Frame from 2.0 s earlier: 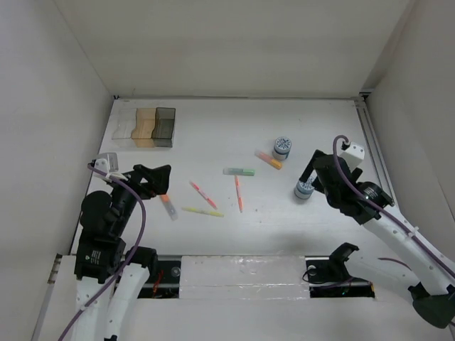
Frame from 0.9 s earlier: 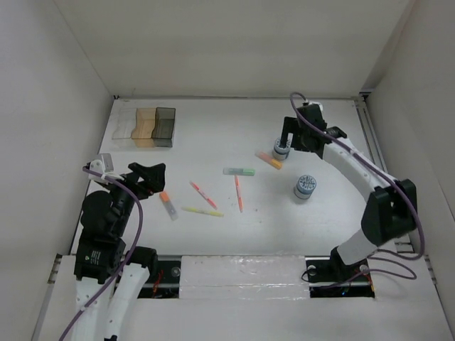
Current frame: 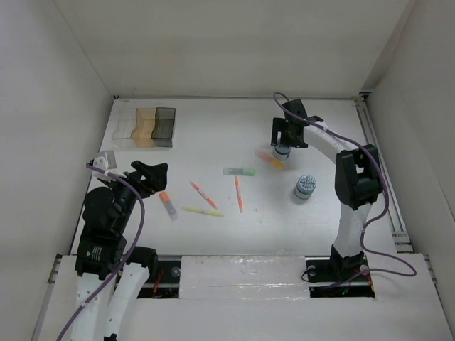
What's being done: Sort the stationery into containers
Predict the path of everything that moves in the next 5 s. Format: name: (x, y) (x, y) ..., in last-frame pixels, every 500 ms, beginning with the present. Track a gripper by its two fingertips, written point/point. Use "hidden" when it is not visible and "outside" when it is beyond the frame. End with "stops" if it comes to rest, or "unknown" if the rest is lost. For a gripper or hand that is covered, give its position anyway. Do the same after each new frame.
blue and white jar: (282, 148) (283, 149) (281, 151) (270, 139) (262, 116) (262, 133) (248, 150) (241, 163) (236, 166) (232, 170) (232, 170)
robot's left gripper: (141, 170)/(166, 163) (142, 170)/(166, 163) (142, 170)/(166, 163) (155, 163)/(179, 159) (180, 149)/(200, 145) (218, 158)/(245, 167) (227, 168)/(254, 180) (222, 166)/(250, 177) (222, 166)/(250, 176) (219, 167)/(244, 176) (221, 169)/(239, 175)
robot's right gripper: (276, 145)/(296, 146) (277, 145)/(293, 146) (275, 146)/(291, 147) (263, 135)/(280, 135) (255, 111)/(273, 111) (254, 128)/(272, 127) (240, 146)/(258, 142) (231, 160)/(248, 154) (225, 165)/(241, 158) (220, 172)/(236, 164) (221, 176)/(237, 168)

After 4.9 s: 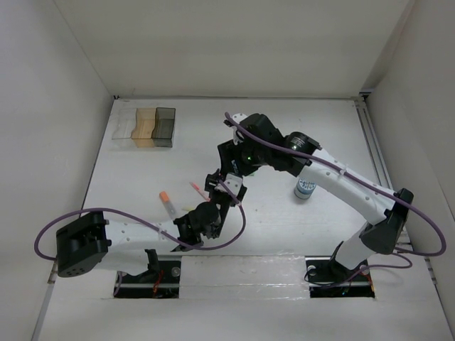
blue and white jar: (232, 170) (232, 170) (230, 169) (227, 169) (224, 171) (221, 155) hidden hidden hidden hidden hidden
robot's left gripper: (222, 169)/(239, 175) (221, 170)/(239, 176) (219, 170)/(236, 176) (217, 170)/(235, 175) (216, 168)/(234, 173) (212, 163)/(230, 166) (175, 111)/(191, 106) (151, 102)/(166, 100) (119, 95)/(134, 92) (110, 104)/(124, 101) (117, 109)/(131, 107)
robot's right gripper: (221, 176)/(237, 167) (220, 177)/(236, 169) (218, 176)/(233, 168) (214, 176)/(232, 167) (213, 171)/(234, 160) (248, 138)/(271, 134) (263, 153)/(283, 147) (250, 194)/(265, 183) (239, 198)/(255, 187) (232, 196)/(249, 185) (232, 196)/(248, 184)

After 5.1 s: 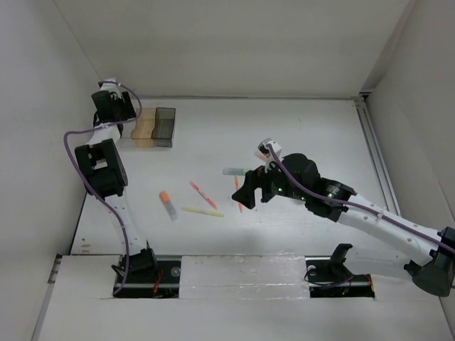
robot's left gripper: (118, 110)/(131, 108) (118, 112)/(132, 109) (119, 109)/(133, 107) (120, 109)/(133, 107) (120, 109)/(133, 107) (122, 109)/(135, 107) (120, 110)/(135, 108) (119, 110)/(137, 107) (105, 90)/(128, 84) (121, 84)/(143, 71) (132, 132)/(158, 120)
robot's right gripper: (232, 196)/(248, 184) (231, 196)/(248, 183) (230, 197)/(247, 185) (230, 197)/(247, 184) (230, 197)/(247, 184) (231, 197)/(247, 184) (232, 196)/(248, 183) (232, 196)/(248, 183) (232, 195)/(248, 182) (265, 171)/(289, 171) (293, 179)/(317, 187)

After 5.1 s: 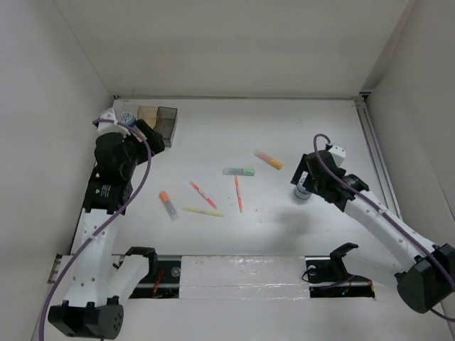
blue and white jar: (305, 187) (305, 187) (305, 187) (306, 187) (306, 187) (302, 183) (293, 163) (289, 150) (283, 150) (268, 161) (258, 169)
robot's left gripper: (135, 146)/(161, 134) (139, 158)/(164, 147) (139, 158)/(164, 147) (139, 158)/(164, 147) (139, 158)/(164, 147) (148, 156)/(173, 149) (169, 153)/(193, 152) (220, 139)/(248, 147) (234, 163)/(259, 179) (242, 154)/(266, 174) (245, 158)/(268, 178)
robot's right gripper: (297, 178)/(321, 187) (300, 179)/(323, 189) (297, 180)/(319, 188) (300, 179)/(318, 185) (300, 179)/(316, 185) (295, 177)/(311, 182) (287, 155)/(304, 159) (282, 138)/(300, 141) (279, 142)/(296, 145) (261, 153)/(278, 154) (250, 161)/(267, 160)

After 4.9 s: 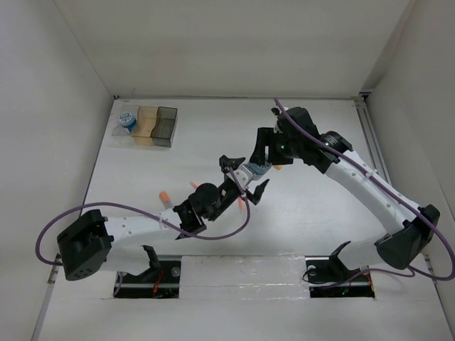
blue and white jar: (259, 168) (256, 169) (255, 170) (255, 169) (255, 166) (250, 160) (240, 147) hidden hidden hidden hidden
robot's left gripper: (245, 157)/(268, 178) (245, 157)/(268, 177) (246, 157)/(267, 174) (249, 158)/(264, 170) (250, 156)/(265, 168) (249, 157)/(264, 168) (219, 125)/(236, 130) (133, 94)/(149, 91) (118, 104)/(133, 101) (108, 116)/(122, 113) (112, 115)/(126, 112)
robot's right gripper: (251, 160)/(268, 160) (247, 163)/(264, 162) (245, 165)/(262, 163) (244, 165)/(261, 163) (245, 164)/(262, 162) (243, 155)/(265, 154) (274, 144)/(297, 147) (268, 176)/(288, 175) (260, 182)/(279, 179) (256, 185)/(274, 181) (255, 186)/(273, 181)

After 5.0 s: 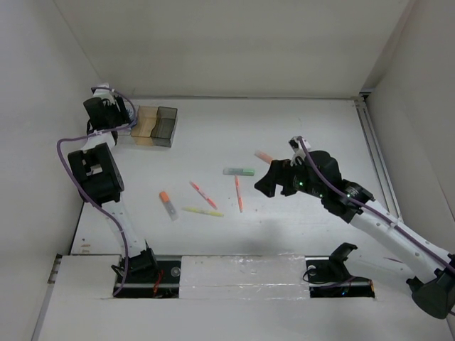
robot's left gripper: (112, 115)/(126, 112) (113, 115)/(126, 112) (114, 115)/(127, 113) (117, 118)/(131, 116) (117, 120)/(134, 118) (108, 110)/(132, 106) (105, 74)/(127, 59) (130, 135)/(149, 119) (136, 166)/(157, 151) stops
robot's right gripper: (255, 186)/(273, 181) (254, 186)/(273, 181) (256, 186)/(274, 181) (259, 186)/(276, 180) (260, 186)/(277, 180) (258, 186)/(276, 180) (246, 193)/(267, 187) (252, 182)/(275, 178) (268, 159)/(290, 158) (266, 159)/(284, 155) (270, 168)/(285, 165)

